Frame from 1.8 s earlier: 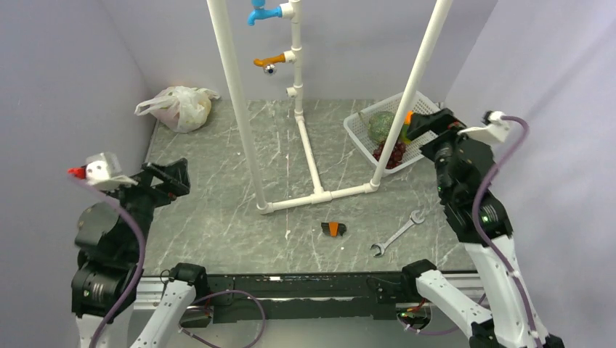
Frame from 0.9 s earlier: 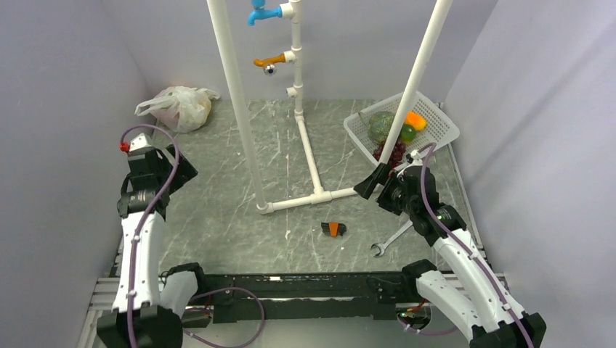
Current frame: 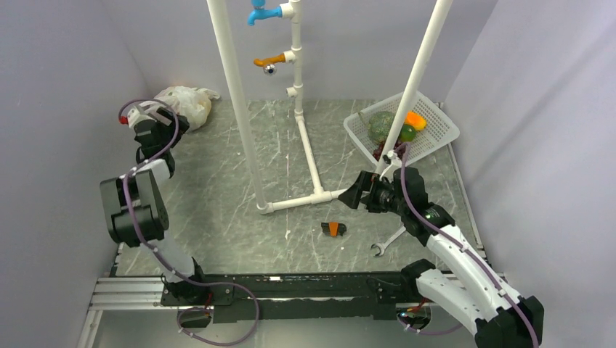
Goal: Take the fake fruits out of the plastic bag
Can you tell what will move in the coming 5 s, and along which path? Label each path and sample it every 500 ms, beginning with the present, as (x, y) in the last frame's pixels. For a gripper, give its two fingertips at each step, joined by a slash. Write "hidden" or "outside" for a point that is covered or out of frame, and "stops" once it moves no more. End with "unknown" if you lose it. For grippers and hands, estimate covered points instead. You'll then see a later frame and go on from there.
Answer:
white plastic bag with lemon print: (181, 109) (183, 109) (189, 116) (199, 129) (220, 163) (235, 193) (245, 229) (261, 251) (260, 250) (260, 248) (274, 243)
robot's left gripper: (169, 133)/(184, 117) (169, 94)/(188, 86) (181, 101)/(190, 97) (193, 132)/(195, 130) (218, 185)/(221, 183) (250, 205)/(252, 205) (290, 229)/(295, 229) (276, 221)/(295, 227) (252, 238)/(268, 239) (248, 241)/(266, 242) (257, 236)/(277, 239)
robot's right gripper: (340, 196)/(360, 199) (333, 195)/(358, 192) (335, 194)/(361, 190) (335, 190)/(361, 187) (336, 191)/(362, 190) (323, 202)/(346, 198) (311, 218)/(331, 211) (308, 225)/(326, 213) (278, 231)/(295, 212) (273, 228)/(286, 213) (304, 224)/(304, 223)

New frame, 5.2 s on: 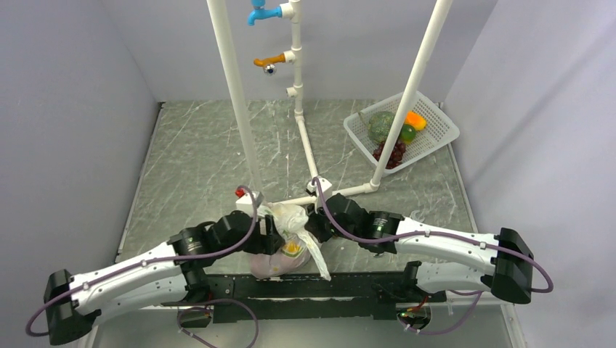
robot's left gripper: (263, 237)/(283, 241) (278, 232)/(281, 232) (277, 234)/(277, 234) (266, 233)/(266, 233) (260, 235)/(260, 235) (264, 235)/(264, 235) (260, 233)/(260, 233) (250, 234)/(254, 234) (254, 201)/(280, 207) (263, 213)/(282, 218) (260, 207)/(260, 207)
robot's right gripper: (305, 226)/(306, 226) (301, 227)/(315, 213) (287, 225)/(301, 210) (310, 207)/(310, 207) (296, 222)/(308, 207) (281, 227)/(291, 212) (298, 214)/(299, 214) (319, 204)/(319, 204) (315, 209)/(315, 209) (316, 209)/(316, 208) (324, 207)/(324, 206)

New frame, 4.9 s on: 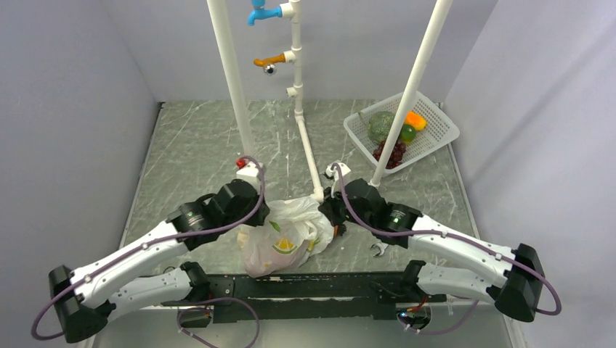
robot's left gripper: (266, 209)/(268, 209) (247, 216)/(247, 216) (257, 218)/(257, 218) (254, 219)/(254, 219) (254, 217)/(254, 217) (250, 221)/(250, 221) (250, 221)/(250, 221) (250, 220)/(250, 220) (246, 217)/(264, 220) (270, 202)/(290, 212) (273, 203)/(274, 204)
robot's right gripper: (319, 207)/(320, 207) (320, 209)/(320, 209) (276, 230)/(289, 209) (292, 216)/(298, 209) (311, 203)/(312, 202) (295, 215)/(313, 197) (285, 213)/(301, 196) (313, 202)/(315, 201) (313, 210)/(313, 210) (314, 211)/(314, 211) (317, 207)/(317, 207)

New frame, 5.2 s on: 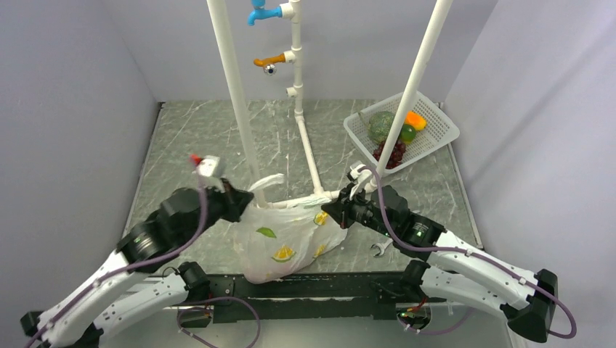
white plastic bag with lemon print: (284, 237) (275, 239) (268, 243) (266, 242) (269, 238) (278, 223) (272, 223) (266, 233) (265, 232) (263, 236) (261, 240)
yellow fake fruit: hidden hidden hidden hidden hidden hidden hidden (239, 231) (239, 227) (244, 227) (251, 227)
robot's left gripper: (253, 194)/(253, 194) (216, 190)/(216, 190) (225, 199)/(225, 199) (235, 221)/(235, 221) (239, 220)/(239, 220) (224, 203)/(224, 203) (218, 194)/(218, 194) (218, 212)/(218, 212) (217, 210)/(217, 210) (212, 208)/(212, 208) (216, 214)/(216, 214)
robot's right gripper: (323, 205)/(323, 205) (307, 197)/(308, 197) (303, 204)/(309, 198) (298, 206)/(317, 183) (280, 219)/(285, 210) (326, 158)/(326, 158) (319, 179)/(328, 172) (279, 210)/(289, 183) (239, 234)/(241, 229) (236, 230)/(241, 219) (287, 254)/(303, 228)

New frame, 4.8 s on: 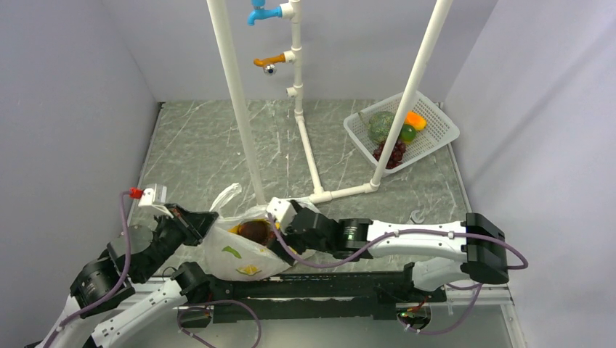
yellow fake fruit: (252, 228) (249, 226) (258, 224) (268, 225) (269, 232) hidden hidden hidden (277, 231) (279, 229) hidden
dark brown fake fruit: (254, 233) (253, 233) (257, 232) (260, 232) (258, 236) (257, 237) (255, 236) (251, 241) (251, 242) (250, 245) (255, 243)
red fake grapes: hidden hidden hidden hidden (270, 241) (268, 245) hidden (256, 259) (257, 257) (258, 257) (269, 250)
robot's left gripper: (216, 212)/(216, 212) (213, 222)/(227, 223) (234, 218)/(241, 226) (264, 227)/(268, 230) (237, 229)/(248, 233) (237, 226)/(254, 228) (237, 229)/(255, 229) (234, 224)/(253, 222) (238, 228)/(259, 226) (240, 224)/(255, 224) (255, 252)/(264, 252)
robot's right gripper: (275, 249)/(288, 223) (272, 233)/(292, 208) (273, 229)/(294, 206) (284, 225)/(306, 206) (299, 243)/(308, 234) (298, 258)/(309, 243) (260, 268)/(265, 245) (272, 300)/(272, 294) (269, 297)/(274, 267) (255, 261)/(258, 254) (284, 261)/(296, 246)

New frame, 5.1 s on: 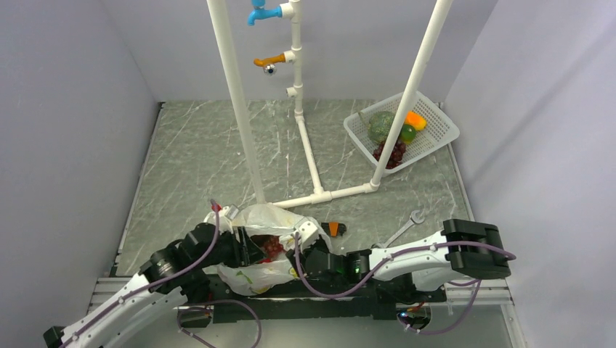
white plastic bag with lemon print: (267, 249) (275, 249) (272, 249) (280, 247) stops
red fake grapes: (272, 248) (281, 244) stops
robot's left gripper: (257, 255)/(266, 255) (267, 258)/(278, 260) (271, 256)/(283, 258) (266, 255)/(278, 257) (262, 253)/(276, 255) (265, 252)/(278, 254) (268, 238)/(285, 241) (255, 234)/(275, 235) (255, 238)/(274, 239) stops
robot's right gripper: (288, 255)/(303, 242) (295, 254)/(315, 237) (281, 251)/(286, 245) (329, 236)/(350, 231) (330, 254)/(348, 237) (298, 247)/(304, 241) (301, 249)/(306, 244) (312, 261)/(320, 255) (288, 249)/(306, 234) (290, 237)/(301, 229) (290, 233)/(297, 228)

